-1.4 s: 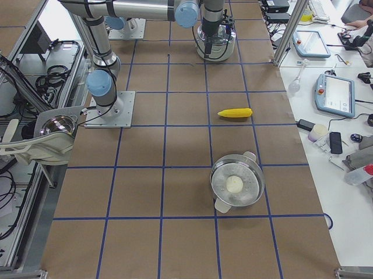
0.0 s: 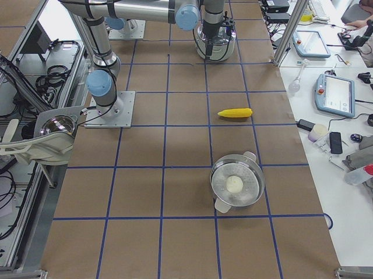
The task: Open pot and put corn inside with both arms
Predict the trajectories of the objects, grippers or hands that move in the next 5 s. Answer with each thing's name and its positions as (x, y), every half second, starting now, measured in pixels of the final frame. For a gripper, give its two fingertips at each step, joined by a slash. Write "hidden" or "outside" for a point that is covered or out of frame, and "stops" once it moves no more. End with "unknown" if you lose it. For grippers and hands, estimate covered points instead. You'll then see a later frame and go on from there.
yellow corn cob: (235, 113) (235, 113) (235, 113) (235, 113) (235, 113) (235, 113) (235, 113) (235, 113) (237, 109) (238, 104) (240, 100)
right gripper: (208, 57)/(210, 52) (208, 57)/(210, 52) (208, 57)/(210, 52) (212, 61)/(214, 56) (217, 70)/(219, 65) (225, 90)/(226, 84) (231, 103)/(231, 96) (237, 115)/(236, 109) (239, 113)/(238, 107) (240, 109)/(239, 103) (241, 105)/(241, 99)
left gripper: outside outside outside outside outside outside outside (220, 10)/(220, 6) (220, 16)/(220, 12) (220, 21)/(219, 18) (220, 27)/(219, 24)

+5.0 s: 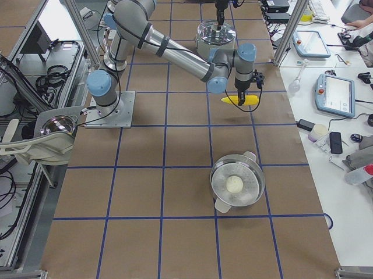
yellow corn cob: (240, 100) (238, 75) (234, 52) (224, 36) (219, 33) (217, 39) stops
glass pot lid with knob: (216, 31) (215, 21) (214, 13) hidden hidden (203, 17) hidden hidden hidden hidden hidden
right gripper: (241, 105)/(241, 99) (239, 79)/(238, 74) (234, 56)/(233, 51) (224, 41)/(223, 36) (219, 34)/(218, 30) (217, 36)/(217, 31) (217, 40)/(217, 35) (217, 47)/(218, 42) (218, 54)/(220, 49) (212, 53)/(214, 47) (205, 49)/(208, 44)
left gripper: (220, 27)/(219, 24) (218, 16)/(217, 13) (216, 9)/(216, 5) outside outside outside outside outside outside outside outside

